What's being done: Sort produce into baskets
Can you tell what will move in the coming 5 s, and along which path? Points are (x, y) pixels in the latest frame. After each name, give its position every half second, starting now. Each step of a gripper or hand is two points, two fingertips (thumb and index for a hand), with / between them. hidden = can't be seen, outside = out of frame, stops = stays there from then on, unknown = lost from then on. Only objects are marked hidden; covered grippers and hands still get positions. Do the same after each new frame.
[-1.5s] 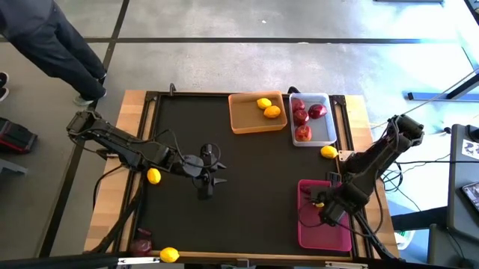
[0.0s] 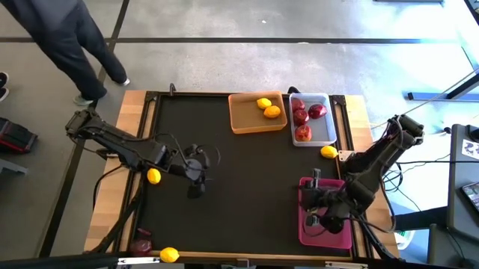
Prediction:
yellow lemon: (153, 176) (153, 176) (153, 176) (153, 176) hidden hidden hidden (160, 171) hidden (196, 176) (207, 157)
left gripper: (210, 166)/(212, 180) (194, 166)/(193, 181) (179, 167)/(173, 182) (166, 168)/(158, 182) (160, 169)/(151, 181) (157, 168)/(150, 181) (157, 168)/(151, 179) (163, 166)/(157, 177) (171, 169)/(165, 180) (194, 171)/(189, 182) (209, 151)/(206, 163)
right gripper: (297, 187)/(299, 204) (291, 183)/(292, 199) (286, 179)/(285, 193) (282, 177)/(281, 190) (282, 177)/(281, 190) (282, 177)/(281, 190) stops

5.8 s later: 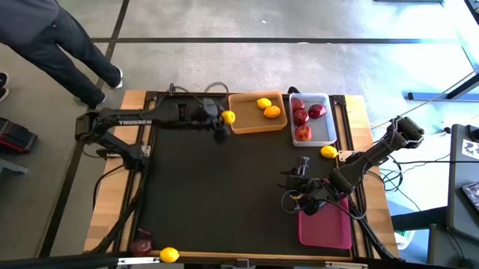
yellow lemon: (228, 117) (237, 101) (240, 99) (244, 104) stops
left gripper: (228, 111)/(230, 123) (236, 95)/(240, 107) (239, 92)/(242, 105) (238, 95)/(242, 109) (237, 97)/(242, 113) (237, 117)/(237, 134) (231, 161)/(226, 177) (197, 203)/(186, 216) (178, 236)/(163, 245) (177, 244)/(162, 252) (176, 251)/(161, 258)

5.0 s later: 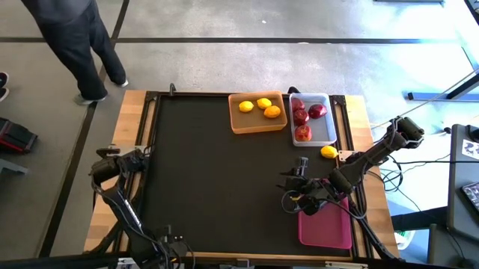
yellow lemon: hidden (189, 226) (205, 198) (225, 152) (231, 121) (236, 114) (239, 114) (241, 118) (242, 122) stops
left gripper: (176, 251)/(161, 258) (188, 230)/(178, 240) (209, 192)/(203, 204) (227, 146)/(225, 159) (232, 114)/(233, 127) (236, 107)/(238, 120) (236, 109)/(238, 123) (232, 117)/(233, 132) (227, 124)/(229, 142) (210, 160)/(205, 175) (186, 195)/(175, 207)

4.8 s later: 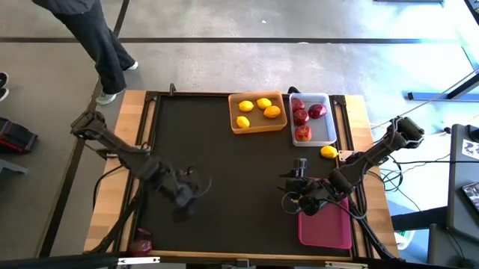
small purple sweet potato: (144, 232) hidden hidden hidden hidden hidden hidden hidden hidden hidden (241, 179)
left gripper: (198, 185)/(188, 198) (164, 217)/(148, 226) (154, 228)/(141, 235) (151, 228)/(139, 235) (147, 228)/(142, 235) (147, 229)/(143, 235) (165, 219)/(160, 224) (182, 209)/(177, 214) (214, 188)/(212, 194) (232, 181)/(230, 187) (243, 176)/(243, 182)
right gripper: (278, 176)/(276, 188) (277, 176)/(275, 189) (277, 176)/(275, 192) (277, 176)/(275, 192) (277, 176)/(275, 192) (277, 176)/(275, 192) (277, 176)/(275, 192) (277, 176)/(275, 192) (272, 170)/(267, 191) (255, 173)/(251, 191) (241, 174)/(240, 189)
bystander's hand: outside outside outside (55, 2)/(52, 7) outside outside outside outside (56, 9)/(62, 15) outside outside

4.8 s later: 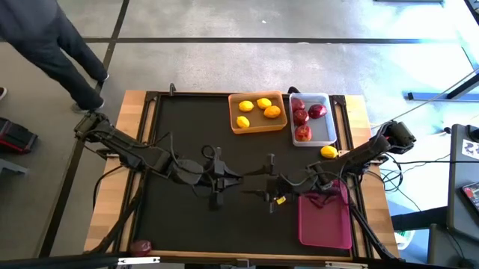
small purple sweet potato: (241, 179) (242, 179) (252, 185) (262, 192) hidden hidden hidden hidden hidden hidden hidden
left gripper: (243, 176)/(242, 182) (244, 176)/(243, 182) (238, 172)/(238, 186) (230, 172)/(231, 186) (229, 171)/(231, 185) (229, 170)/(231, 185) (229, 170)/(231, 185) (232, 169)/(233, 186) (225, 174)/(223, 193) (190, 201)/(176, 214) (169, 220)/(150, 230)
right gripper: (243, 174)/(241, 192) (238, 175)/(238, 184) (247, 183)/(249, 188) (276, 196)/(277, 201) (299, 203)/(300, 208) (308, 203)/(309, 208) (308, 202)/(310, 209) (304, 196)/(305, 207) (300, 189)/(299, 203) (297, 182)/(294, 198) (293, 178)/(289, 196)
bystander's hand: outside (14, 43)/(13, 49) (27, 38)/(34, 44) (12, 40)/(18, 45) outside outside outside outside outside outside outside

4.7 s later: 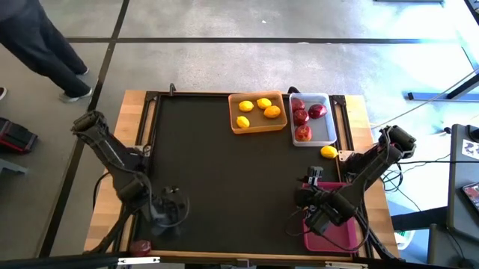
red apple: (140, 247) hidden hidden hidden hidden hidden hidden (231, 176) (231, 157) (232, 149) (229, 154)
left gripper: (178, 209)/(160, 221) (165, 225)/(145, 235) (151, 241)/(129, 249) (150, 243)/(131, 250) (156, 239)/(139, 247) (174, 223)/(160, 233) (197, 200)/(189, 213) (220, 177)/(218, 193) (231, 149)/(232, 166) (232, 140)/(233, 158) (229, 145)/(228, 164)
right gripper: (296, 179)/(293, 197) (292, 177)/(287, 195) (287, 174)/(281, 194) (286, 174)/(281, 194) (286, 174)/(281, 194) (284, 172)/(280, 190) (281, 165)/(275, 182) (277, 159)/(270, 174) (263, 152)/(260, 168) (252, 148)/(249, 167) (247, 147)/(244, 169)

